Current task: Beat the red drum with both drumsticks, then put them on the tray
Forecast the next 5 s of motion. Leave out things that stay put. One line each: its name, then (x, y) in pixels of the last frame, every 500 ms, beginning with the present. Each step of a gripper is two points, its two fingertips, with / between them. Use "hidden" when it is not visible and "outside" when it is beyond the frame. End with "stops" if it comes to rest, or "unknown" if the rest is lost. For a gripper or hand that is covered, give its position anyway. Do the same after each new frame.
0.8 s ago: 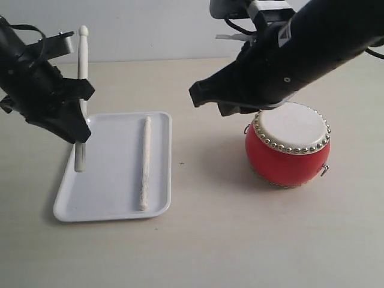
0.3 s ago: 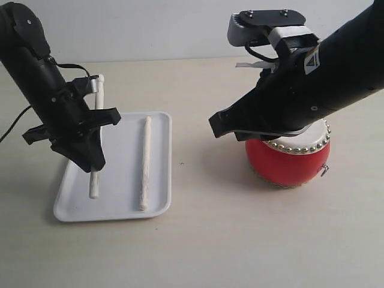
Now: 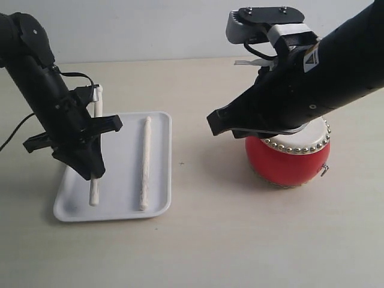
white wooden drumstick: (96, 145) (100, 155) (111, 163) stops
robot's left gripper: (92, 178)/(102, 176) (93, 187)/(106, 184) (77, 178)/(85, 178) outside outside outside outside outside outside outside outside
robot's right gripper: (233, 130)/(233, 130) (231, 127)/(231, 126) (233, 115)/(234, 115) (279, 111)/(280, 111) stops

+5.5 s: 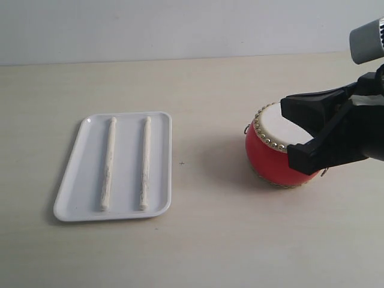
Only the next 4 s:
robot's right gripper: (281, 106)/(281, 106) (284, 118)/(284, 118) outside outside outside outside stops

